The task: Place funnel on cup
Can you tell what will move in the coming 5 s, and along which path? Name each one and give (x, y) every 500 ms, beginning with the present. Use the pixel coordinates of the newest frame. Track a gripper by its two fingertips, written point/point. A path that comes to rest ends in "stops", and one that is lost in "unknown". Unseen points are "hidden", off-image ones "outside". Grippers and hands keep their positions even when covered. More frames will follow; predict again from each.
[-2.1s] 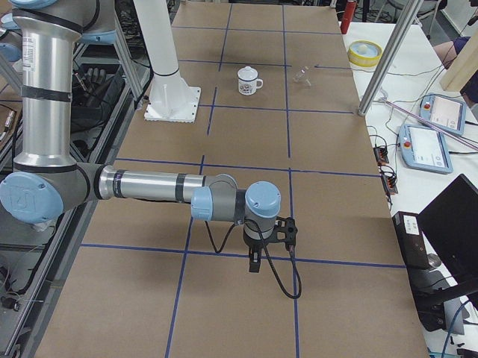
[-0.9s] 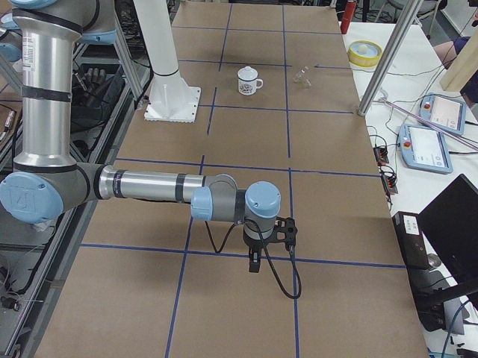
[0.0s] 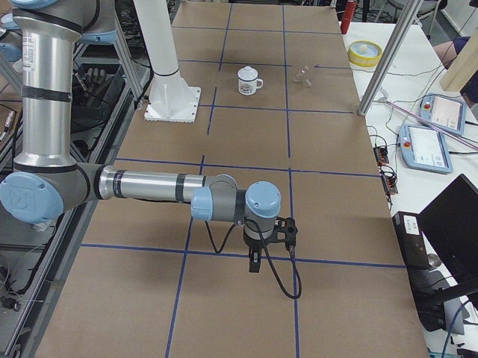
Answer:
white cup lid: (247, 72) (247, 72) (247, 72) (247, 72) (247, 72) (247, 72) (247, 72) (248, 67) (249, 60) (251, 53) (250, 54)
robot's left gripper: outside/(267, 4) (266, 16)/(269, 22) (262, 38)/(267, 44) (252, 57)/(259, 65) (248, 65)/(254, 72) (247, 66)/(252, 74) (247, 68)/(251, 74) (248, 70)/(250, 73) (252, 56)/(255, 59) (252, 47)/(254, 50) (249, 48)/(251, 52)

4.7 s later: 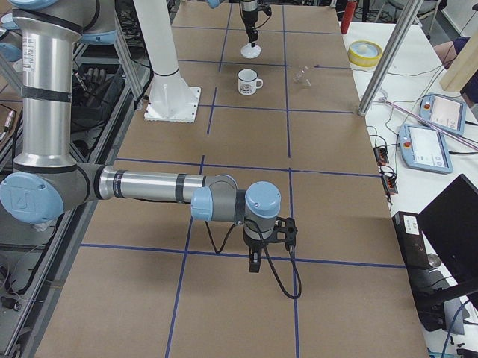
white cup lid: (251, 51) (250, 56) (244, 62) (240, 65) stops
robot's left gripper: (250, 47)/(252, 50) (250, 52)/(251, 55) (245, 60)/(246, 63) (241, 63)/(242, 67) (241, 58)/(244, 66) (254, 61)/(262, 64) (276, 68)/(287, 64) (289, 72)/(300, 65) (297, 73)/(307, 66) (303, 73)/(312, 66) (308, 71)/(309, 70)

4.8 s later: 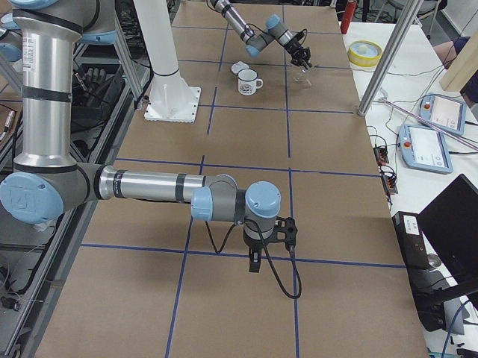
clear funnel: (302, 76) (304, 69) (299, 63) (279, 57) (259, 52) (253, 58) (248, 63) (247, 67) (247, 71) stops
robot's left gripper: (306, 72)/(310, 69) (312, 65)/(312, 64) (304, 60)/(304, 59) (284, 51)/(284, 51) (268, 57)/(269, 57) (257, 69)/(257, 69) (255, 71)/(255, 72) (256, 75)/(257, 75) (256, 76)/(257, 77) (254, 78)/(255, 79) (253, 79)/(254, 79)

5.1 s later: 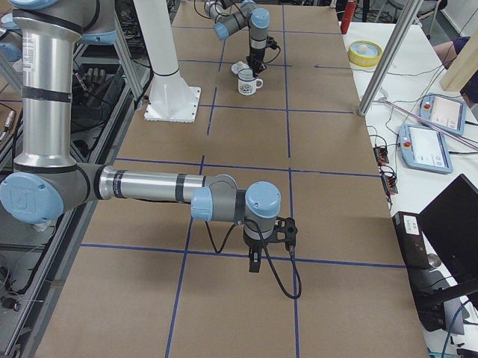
robot's left gripper: (253, 79)/(254, 80) (251, 76)/(257, 81) (257, 59)/(264, 67) (274, 29)/(276, 37) outside/(277, 6) outside outside stops

